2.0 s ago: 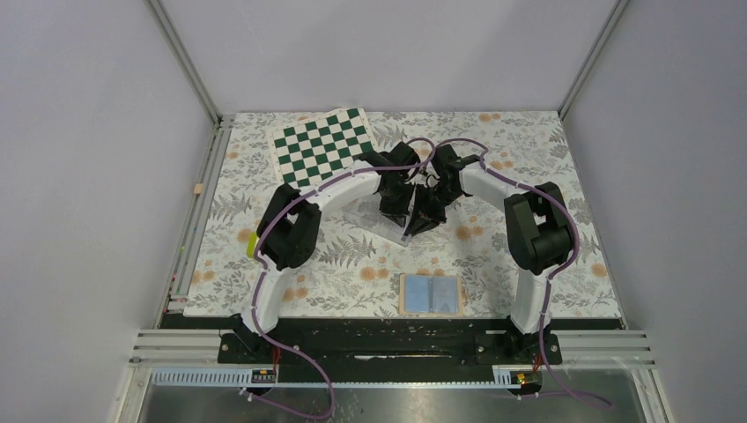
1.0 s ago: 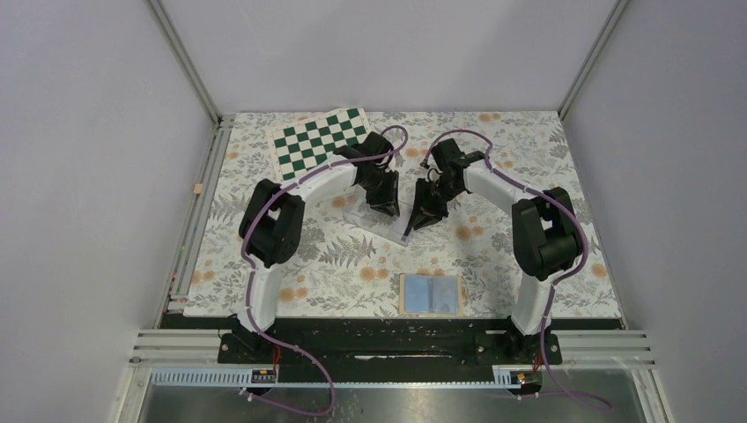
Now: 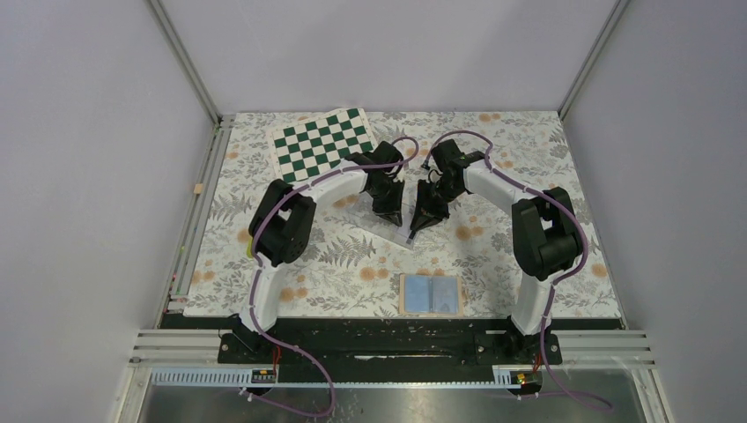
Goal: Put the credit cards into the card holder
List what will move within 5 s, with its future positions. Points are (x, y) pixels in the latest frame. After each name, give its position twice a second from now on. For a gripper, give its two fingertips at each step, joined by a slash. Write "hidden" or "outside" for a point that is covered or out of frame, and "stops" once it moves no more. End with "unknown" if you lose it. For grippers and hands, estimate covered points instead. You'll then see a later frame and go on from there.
robot's left gripper: (400, 224)/(401, 224) (403, 226)/(403, 226) (405, 226)/(405, 226) (398, 222)/(405, 222) (399, 225)/(403, 225) (403, 226)/(404, 226) (405, 227)/(406, 227) (412, 224)/(414, 224) (414, 229)/(414, 229) (394, 201)/(395, 201) (397, 216)/(397, 216)
robot's right gripper: (411, 228)/(414, 229) (412, 229)/(415, 230) (416, 219)/(428, 222) (418, 231)/(426, 233) (418, 231)/(422, 233) (418, 232)/(422, 233) (420, 233)/(423, 234) (420, 233)/(423, 234) (418, 233)/(423, 234) (411, 208)/(433, 213) (405, 219)/(409, 225)

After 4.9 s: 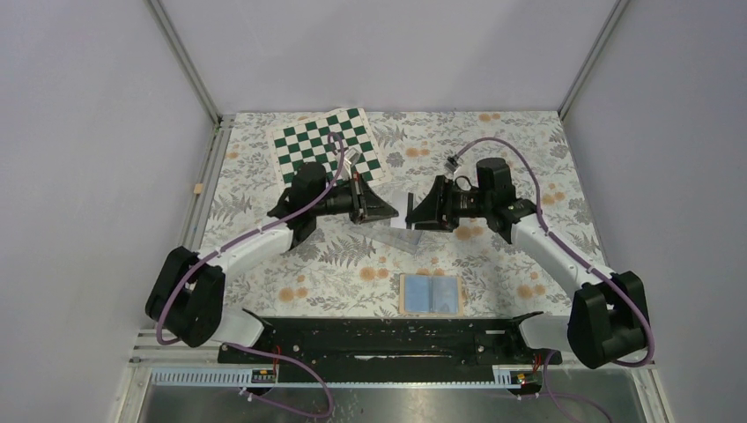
white credit card with black stripe: (403, 210) (400, 216) (417, 242) (436, 274) (441, 281) (438, 281) (434, 283) (429, 280) (427, 284) (424, 288) (421, 289)
robot's left gripper: (397, 212)/(398, 211) (396, 218)/(396, 218) (391, 229)/(395, 223) (390, 274)/(398, 269) (391, 291)/(396, 289) (396, 290)/(398, 289) stops
robot's right gripper: (406, 218)/(414, 225) (405, 217)/(405, 218) (411, 233)/(411, 233) (443, 282)/(443, 282) (444, 278)/(444, 278) (441, 283)/(441, 283) (438, 283)/(438, 283) (430, 279)/(430, 279) (430, 284)/(430, 284) (428, 289)/(428, 289) (423, 290)/(424, 291)

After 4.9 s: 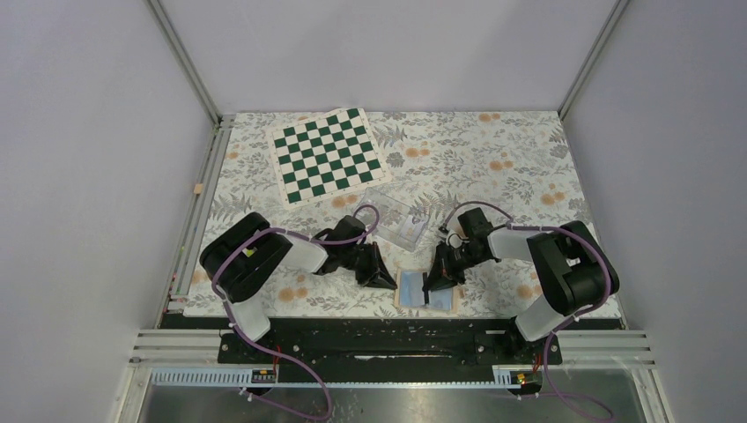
white credit card with black stripe: (421, 289) (422, 289) (422, 290) (418, 290) (418, 290) (421, 289) (421, 288) (406, 282) (392, 276) hidden hidden
tan card holder with blue sleeves: (426, 291) (428, 291) (429, 292) (428, 291) (432, 291) (433, 291) (434, 290) (419, 282) (405, 276) stops
robot's left gripper: (396, 286)/(396, 286) (397, 286)/(398, 286) (399, 286)/(399, 286) (400, 287)/(400, 286) (400, 286)/(405, 282) (403, 285)/(408, 281) (412, 285)/(414, 284) (398, 275)/(399, 275) (382, 266)/(382, 266) (394, 272)/(404, 271) (409, 279)/(421, 276)
robot's right gripper: (423, 289)/(424, 290) (423, 288)/(434, 292) (417, 288)/(431, 292) (402, 286)/(418, 293) (407, 286)/(431, 290) (423, 291)/(442, 291) (427, 293)/(436, 293) (425, 289)/(437, 289) (422, 287)/(435, 287) stops

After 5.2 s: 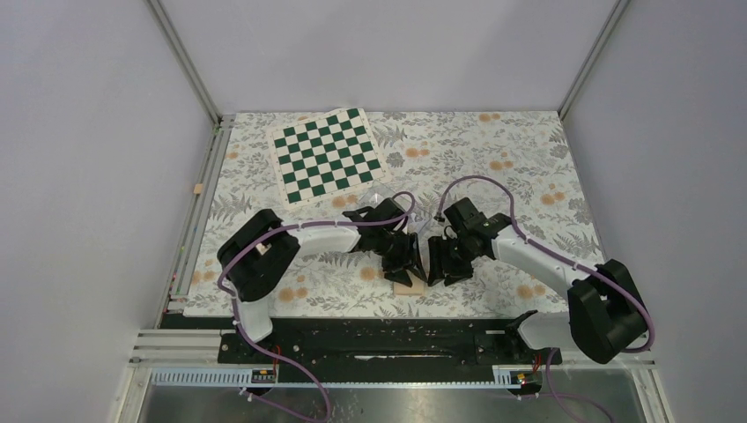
robot's left gripper: (413, 284)/(426, 279) (415, 282)/(427, 277) (404, 266)/(408, 264) (408, 281)/(409, 281) (409, 282)/(409, 282) (404, 282)/(411, 282) (404, 281)/(412, 281) (401, 271)/(408, 270) (402, 273)/(402, 273) (407, 273)/(415, 272) (426, 273)/(434, 272)
robot's right gripper: (429, 284)/(444, 283) (428, 269)/(443, 269) (426, 267)/(437, 268) (426, 262)/(431, 263) (425, 266)/(431, 266) (416, 254)/(426, 255) (405, 229)/(416, 231) (419, 245)/(432, 247) (418, 255)/(418, 255) (417, 264)/(417, 264) (417, 264)/(417, 264)

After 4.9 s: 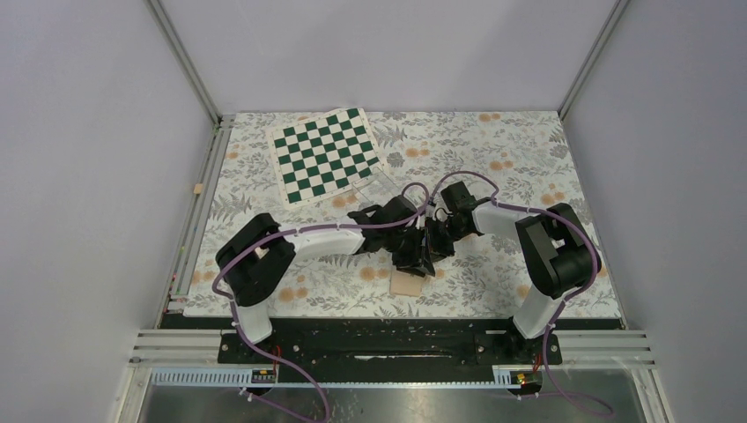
robot's left gripper: (425, 273)/(434, 272) (425, 273)/(428, 273) (419, 273)/(419, 273) (407, 271)/(408, 271) (411, 272)/(411, 272) (411, 273)/(411, 273) (410, 273)/(411, 273) (410, 273)/(411, 273) (400, 269)/(408, 269) (404, 273)/(410, 273) (410, 274)/(411, 274)

